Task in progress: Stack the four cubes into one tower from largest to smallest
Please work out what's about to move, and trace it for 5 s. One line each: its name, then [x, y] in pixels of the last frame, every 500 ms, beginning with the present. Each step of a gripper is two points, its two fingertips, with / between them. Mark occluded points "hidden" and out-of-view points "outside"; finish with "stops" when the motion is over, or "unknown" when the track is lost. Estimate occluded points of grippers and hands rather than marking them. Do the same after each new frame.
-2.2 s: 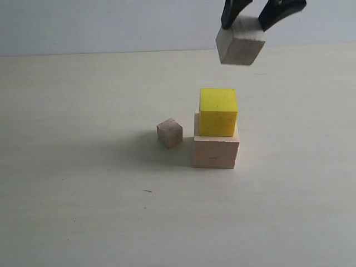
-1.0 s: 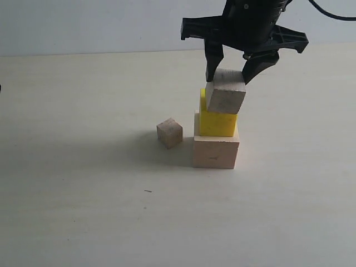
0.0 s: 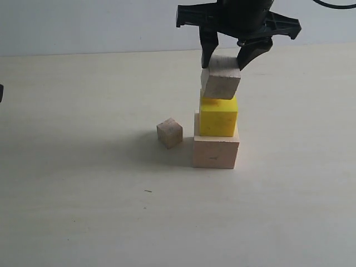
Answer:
medium wooden cube: [220, 77] [227, 60] [227, 70] [225, 78] [224, 81] [223, 83] [223, 86] [223, 87] [223, 87] [221, 89] [221, 89]
robot's right gripper: [203, 64]/[236, 68] [212, 38]/[247, 42] [210, 63]/[243, 65] [206, 65]/[239, 67] [205, 69]/[238, 71] [205, 69]/[239, 71] [205, 74]/[237, 76] [205, 74]/[237, 76] [204, 74]/[238, 76] [196, 75]/[235, 79] [196, 72]/[236, 77]

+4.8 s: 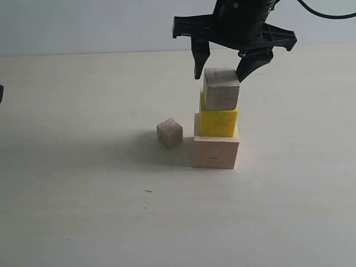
small wooden cube: [170, 133] [170, 133] [170, 133] [170, 133] [170, 133] [170, 133] [170, 133] [170, 133] [170, 133] [169, 122] [175, 78]
robot's left gripper: outside outside [14, 98]/[14, 98] [41, 104]/[43, 105] [66, 89]/[93, 118] [146, 125]/[159, 158] [159, 123]/[174, 149] [161, 121]/[177, 146] [163, 124]/[175, 143] [162, 115]/[172, 131] [135, 68]/[141, 91]
robot's right gripper: [196, 75]/[235, 79] [206, 56]/[247, 60] [291, 3]/[292, 2] [310, 40]/[310, 40] [291, 61]/[291, 61] [297, 72]/[297, 72] [301, 64]/[302, 64] [302, 63]/[302, 63] [302, 63]/[302, 63] [307, 63]/[307, 63] [324, 48]/[324, 47]

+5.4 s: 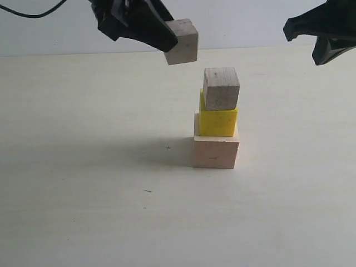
small wooden cube: [180, 42] [207, 45] [225, 52] [226, 57] [224, 60] [224, 60] [222, 61] stops
robot's left gripper: [170, 26]/[173, 47] [194, 30]/[195, 49] [219, 28]/[219, 50] [216, 44]/[216, 64] [215, 46]/[216, 65] [215, 46]/[215, 65] [215, 45]/[215, 67] [215, 44]/[215, 67] [215, 44]/[216, 67] [215, 42]/[219, 64] [214, 51]/[220, 69]
robot's right gripper: [316, 61]/[316, 61] [312, 79]/[312, 79] [311, 78]/[311, 78] [311, 78]/[311, 78] [309, 79]/[309, 79] [309, 79]/[309, 79] [309, 79]/[309, 79] [309, 79]/[309, 79] stops

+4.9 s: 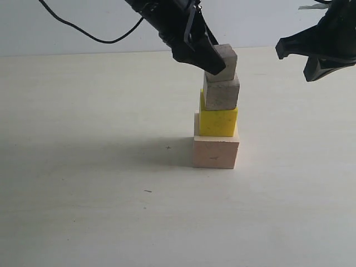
robot's left gripper: [214, 51]/[220, 71] [215, 52]/[219, 68] [216, 53]/[219, 69] [217, 53]/[219, 71] [219, 53]/[218, 71] [219, 50]/[218, 75] [211, 39]/[211, 65] [170, 19]/[170, 20] [164, 96]/[164, 96] [178, 93]/[178, 93] [185, 87]/[185, 87]
robot's right gripper: [307, 77]/[307, 77] [307, 77]/[307, 77] [307, 77]/[307, 77] [307, 77]/[307, 77] [307, 76]/[307, 76] [306, 77]/[306, 77] [305, 76]/[305, 76] [294, 84]/[294, 84] [269, 91]/[269, 91] [289, 71]/[290, 71] [244, 79]/[244, 80]

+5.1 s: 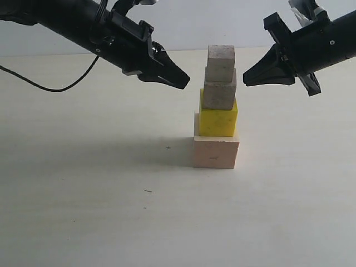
robot's left gripper: [188, 84]/[188, 84] [192, 95]/[192, 95] [193, 96]/[193, 96] [195, 94]/[195, 95] [198, 96]/[198, 96] [199, 96]/[199, 96] [199, 96]/[199, 96] [199, 97]/[199, 97] [199, 97]/[199, 97] [176, 87]/[176, 87] [164, 120]/[165, 120]
robot's right gripper: [242, 80]/[243, 80] [241, 82]/[241, 83] [236, 81]/[236, 81] [235, 81]/[235, 81] [234, 81]/[234, 81] [233, 79]/[233, 79] [233, 78]/[233, 78] [233, 78]/[233, 78] [233, 78]/[233, 78] [255, 105]/[255, 105] [258, 141]/[258, 141]

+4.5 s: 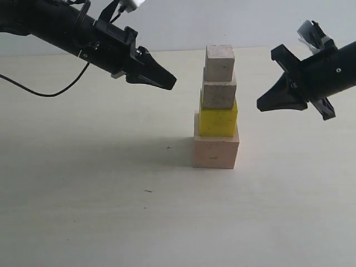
medium wooden cube: [219, 88] [219, 88] [219, 88] [218, 88] [216, 88] [205, 86] [195, 84] stops
small wooden cube: [220, 63] [220, 63] [220, 63] [219, 63] [217, 63] [205, 61] [194, 59] stops
yellow cube: [218, 112] [218, 112] [218, 112] [218, 113] [215, 113] [205, 110] [196, 108] stops
large wooden cube: [216, 141] [216, 141] [216, 141] [215, 141] [212, 141] [203, 139] [195, 136] stops
robot's left gripper: [176, 87]/[176, 87] [164, 120]/[165, 120] [162, 121]/[162, 121] [161, 116]/[161, 116] [162, 115]/[162, 115] [163, 115]/[163, 115] [163, 115]/[163, 116] [163, 116]/[163, 116] [163, 116]/[163, 116] [163, 116]/[163, 116] [159, 107]/[159, 108]
robot's right gripper: [255, 105]/[255, 105] [258, 141]/[258, 141] [248, 137]/[248, 137] [238, 139]/[238, 139] [233, 139]/[233, 139] [222, 133]/[223, 133] [214, 117]/[214, 117] [216, 127]/[216, 127] [215, 128]/[215, 128] [215, 128]/[215, 128] [225, 115]/[225, 115]

